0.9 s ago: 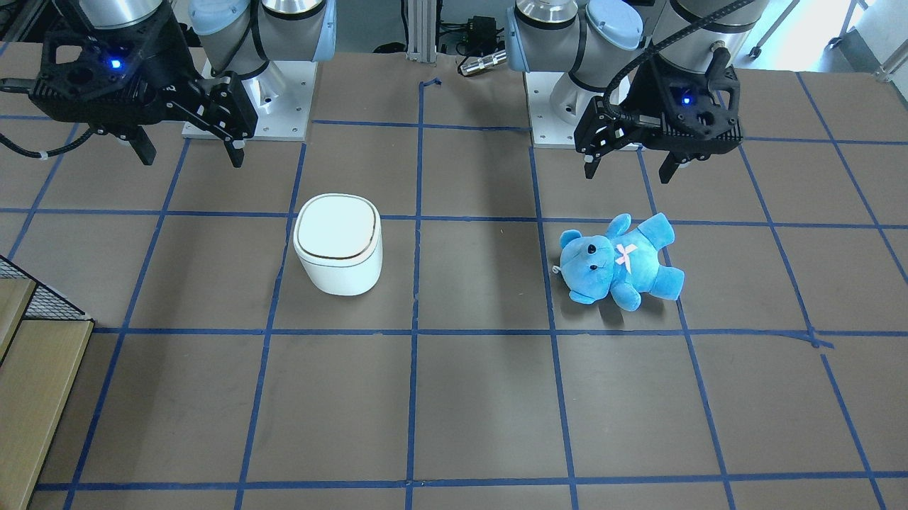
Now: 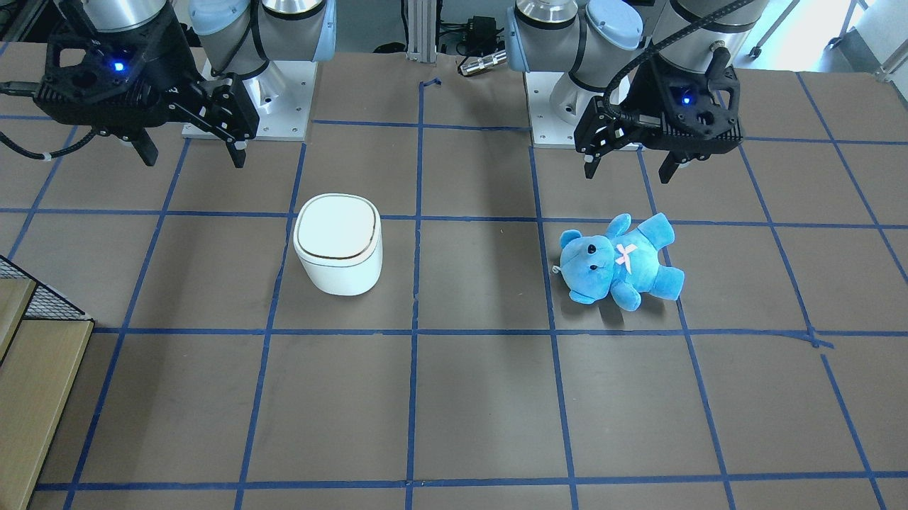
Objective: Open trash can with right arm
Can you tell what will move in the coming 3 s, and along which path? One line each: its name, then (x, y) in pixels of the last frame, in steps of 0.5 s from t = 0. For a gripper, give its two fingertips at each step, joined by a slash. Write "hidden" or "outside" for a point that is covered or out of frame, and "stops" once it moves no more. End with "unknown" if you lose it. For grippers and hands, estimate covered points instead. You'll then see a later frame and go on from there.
white trash can lid: (336, 225) (336, 225) (336, 225) (337, 225) (341, 221) (346, 214) (350, 208)
robot's right gripper: (238, 163)/(157, 159) (277, 168)/(205, 166) (321, 198)/(302, 198) (323, 224)/(322, 224) (324, 225)/(324, 225) (331, 215)/(299, 215) (281, 192)/(205, 187)

